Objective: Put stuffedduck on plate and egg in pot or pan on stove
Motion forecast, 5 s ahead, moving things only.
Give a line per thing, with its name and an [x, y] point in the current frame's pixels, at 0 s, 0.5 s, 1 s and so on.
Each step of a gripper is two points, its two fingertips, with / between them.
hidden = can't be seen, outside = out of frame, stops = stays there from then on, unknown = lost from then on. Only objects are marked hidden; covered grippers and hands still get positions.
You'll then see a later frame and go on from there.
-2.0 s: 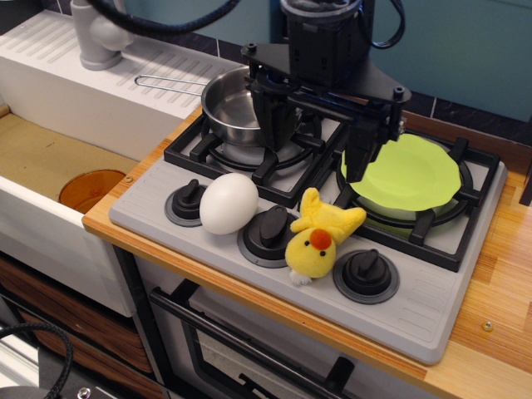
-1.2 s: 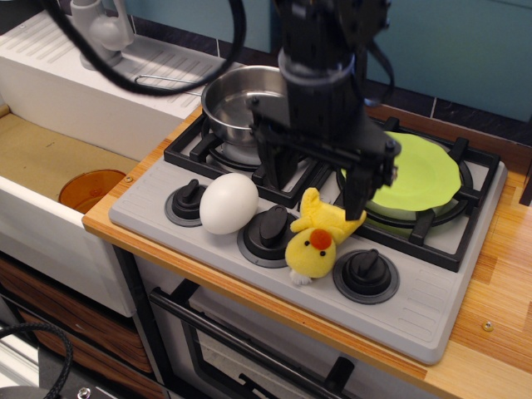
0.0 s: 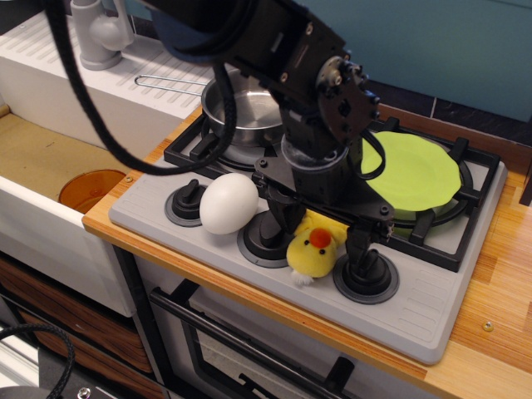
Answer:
yellow stuffed duck: [321, 238] [322, 238] [323, 237] [329, 220] [351, 140] [381, 134] [390, 142] [400, 151] [406, 156] stops
black robot gripper: [291, 232]/[356, 263] [295, 233]/[355, 262] [301, 234]/[348, 257] [310, 218]/[346, 236] [327, 138]/[367, 152] [356, 128]/[397, 143] [352, 131]/[405, 149] [348, 133]/[414, 156] [309, 131]/[376, 150] [281, 118]/[344, 145] [243, 118]/[304, 150]

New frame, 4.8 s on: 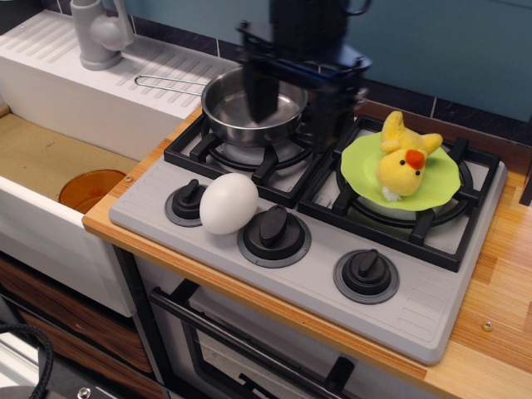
white egg: [229, 204] [229, 204] [229, 204] [229, 204] [229, 204] [227, 204] [226, 203] [221, 203] [214, 170] [211, 89] [222, 54]
black robot gripper: [260, 121]/[322, 150] [217, 115]/[277, 148] [187, 121]/[246, 155] [185, 146]/[241, 179] [186, 172]/[242, 204] [190, 192]/[245, 222] [194, 203]/[250, 234] [191, 203]/[246, 232] [186, 168]/[238, 195] [186, 89]/[235, 114] [200, 55]/[243, 77]

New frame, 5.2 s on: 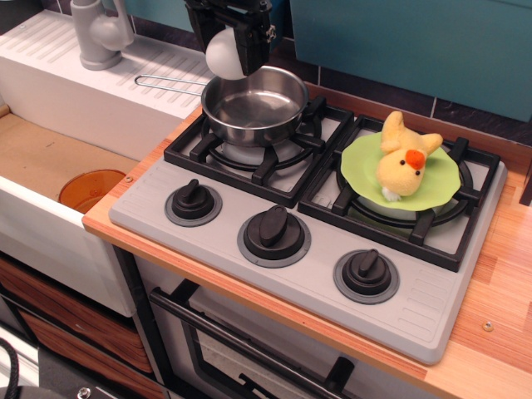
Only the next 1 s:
white egg: [230, 53] [261, 92] [257, 107]
black robot gripper: [209, 55]/[250, 76] [221, 68]/[265, 90] [219, 72]/[269, 94]

